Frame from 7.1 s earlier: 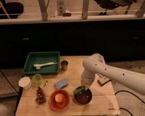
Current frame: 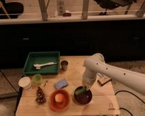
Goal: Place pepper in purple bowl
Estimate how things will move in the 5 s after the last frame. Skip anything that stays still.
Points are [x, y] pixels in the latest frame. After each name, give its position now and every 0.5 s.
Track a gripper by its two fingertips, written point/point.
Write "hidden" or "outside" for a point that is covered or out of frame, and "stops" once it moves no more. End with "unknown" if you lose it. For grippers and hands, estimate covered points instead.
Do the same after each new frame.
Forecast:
green pepper: [81, 91] [81, 91] [81, 91] [81, 91] [81, 91] [81, 91] [81, 91] [82, 91] [82, 91] [82, 92] [83, 94]
robot's right gripper: [87, 91]/[83, 88] [87, 91]/[84, 88] [87, 91]/[84, 88] [88, 91]/[84, 88] [88, 91]/[84, 88] [88, 91]/[84, 88] [88, 91]/[84, 88] [88, 91]/[84, 88] [90, 93]/[82, 86] [93, 95]/[80, 84] [93, 94]/[80, 83]

